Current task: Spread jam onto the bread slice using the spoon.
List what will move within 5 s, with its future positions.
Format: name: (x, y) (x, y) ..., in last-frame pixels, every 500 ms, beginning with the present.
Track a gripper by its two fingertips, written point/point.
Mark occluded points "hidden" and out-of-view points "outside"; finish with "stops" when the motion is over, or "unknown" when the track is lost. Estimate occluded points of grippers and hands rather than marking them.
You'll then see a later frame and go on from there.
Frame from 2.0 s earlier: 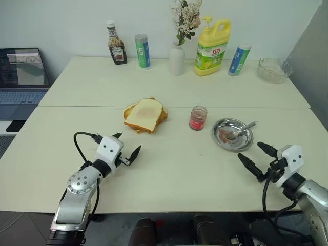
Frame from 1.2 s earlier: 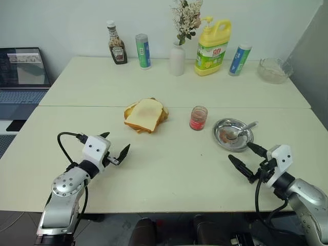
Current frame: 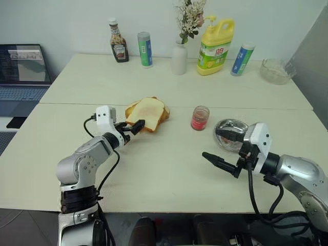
white bread slice: (146, 114) (148, 114) (143, 113) (143, 114) (143, 114) (146, 113) (165, 124) (182, 152) (173, 169) (175, 167) (176, 167)
left gripper: (128, 123)/(145, 121) (133, 120)/(137, 119) (126, 116)/(128, 114) (122, 116)/(130, 116) (121, 114)/(131, 115) (125, 111)/(127, 110) (162, 104)/(163, 102) (165, 134)/(166, 133) (157, 155)/(158, 155) (161, 148)/(163, 150) (153, 143)/(160, 152)
right gripper: (216, 131)/(202, 153) (215, 131)/(201, 153) (214, 128)/(200, 150) (213, 126)/(200, 149) (213, 126)/(199, 149) (213, 128)/(200, 149) (221, 136)/(211, 159) (222, 154)/(215, 180) (219, 159)/(215, 187) (217, 161)/(213, 189) (218, 162)/(213, 189)

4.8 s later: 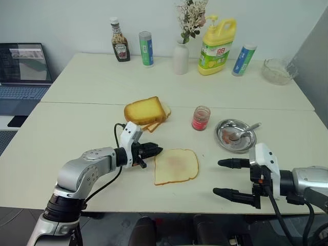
metal spoon: (243, 133) (243, 133) (242, 132) (240, 131) (240, 131) (241, 131) (244, 120) (220, 92) (206, 100) (203, 110) (202, 112)
left gripper: (158, 146)/(163, 149) (145, 138)/(156, 157) (164, 136)/(169, 163) (178, 135)/(179, 168) (179, 137)/(179, 169) (178, 135)/(179, 166) (165, 124)/(173, 150) (157, 122)/(167, 145) (159, 124)/(169, 146) (158, 125)/(167, 147) (156, 127)/(166, 149)
right gripper: (218, 162)/(213, 190) (218, 160)/(213, 188) (247, 140)/(236, 151) (266, 124)/(253, 120) (250, 121)/(247, 118) (250, 120)/(248, 116) (257, 108)/(255, 104) (227, 77)/(224, 73) (205, 90)/(203, 86) (200, 100)/(198, 97) (200, 102)/(198, 99)

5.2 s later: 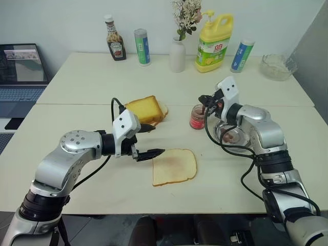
metal spoon: (202, 111) (199, 112) (202, 109) (201, 101) (203, 101) (205, 100) (207, 100) (199, 106) (200, 112) (197, 112) (200, 109)
right gripper: (201, 101)/(199, 98) (197, 103)/(195, 100) (202, 100)/(200, 96) (206, 90)/(204, 86) (209, 89)/(207, 85) (212, 88)/(210, 84) (213, 87)/(211, 83) (197, 95)/(195, 91) (197, 101)/(195, 97) (195, 103)/(193, 99) (201, 99)/(199, 95)

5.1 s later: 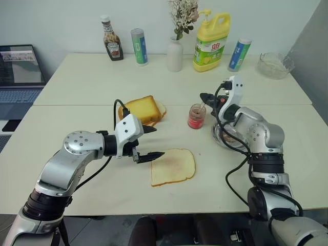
metal spoon: (200, 108) (200, 104) (201, 102) (203, 101) (205, 100) (208, 100) (211, 99) (198, 109) (186, 118) (176, 136) (169, 148)
left gripper: (157, 130)/(165, 153) (159, 127)/(167, 150) (160, 120)/(171, 142) (160, 119)/(171, 140) (160, 117)/(171, 139) (161, 117)/(171, 138) (162, 115)/(173, 136) (152, 124)/(163, 146) (143, 134)/(154, 157) (140, 147)/(149, 172) (145, 150)/(154, 175)
right gripper: (202, 98)/(200, 94) (204, 93)/(202, 89) (206, 89)/(204, 85) (209, 89)/(207, 85) (212, 88)/(211, 84) (218, 87)/(217, 82) (223, 86)/(222, 81) (209, 93)/(207, 88) (194, 99)/(193, 95) (178, 117)/(176, 115) (165, 132)/(163, 134)

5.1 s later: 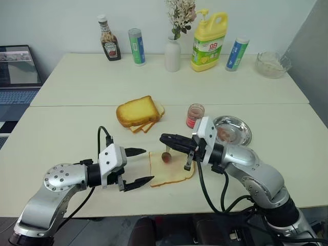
metal spoon: (167, 152) (171, 147) (179, 143) (177, 145) (173, 152) (172, 156) (175, 157) (178, 152) (179, 148) (174, 151) (176, 157)
right gripper: (162, 136)/(159, 139) (167, 133)/(165, 134) (184, 127)/(183, 124) (184, 129)/(182, 126) (180, 137)/(179, 133) (181, 142)/(180, 138) (184, 141)/(182, 138) (187, 136)/(185, 133) (189, 138)/(187, 134) (187, 144)/(185, 141) (188, 148)/(187, 145)

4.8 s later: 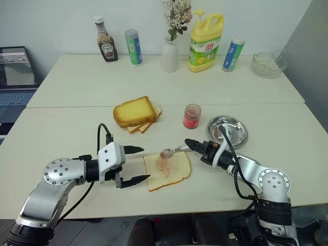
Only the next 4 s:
metal spoon: (173, 151) (179, 163) (191, 156) (204, 148) (237, 133) (250, 131) (248, 130) (244, 135) (240, 139)
left gripper: (145, 150)/(151, 175) (145, 150)/(151, 176) (155, 144)/(160, 170) (167, 136)/(172, 164) (187, 129)/(191, 157) (201, 129)/(204, 158) (206, 129)/(210, 159) (207, 128)/(211, 157) (207, 128)/(212, 155)
right gripper: (186, 143)/(184, 140) (191, 154)/(189, 151) (204, 147)/(202, 144) (218, 139)/(217, 136) (253, 128)/(251, 124) (266, 126)/(264, 122) (263, 124)/(261, 120) (258, 127)/(257, 123) (254, 130)/(252, 126)

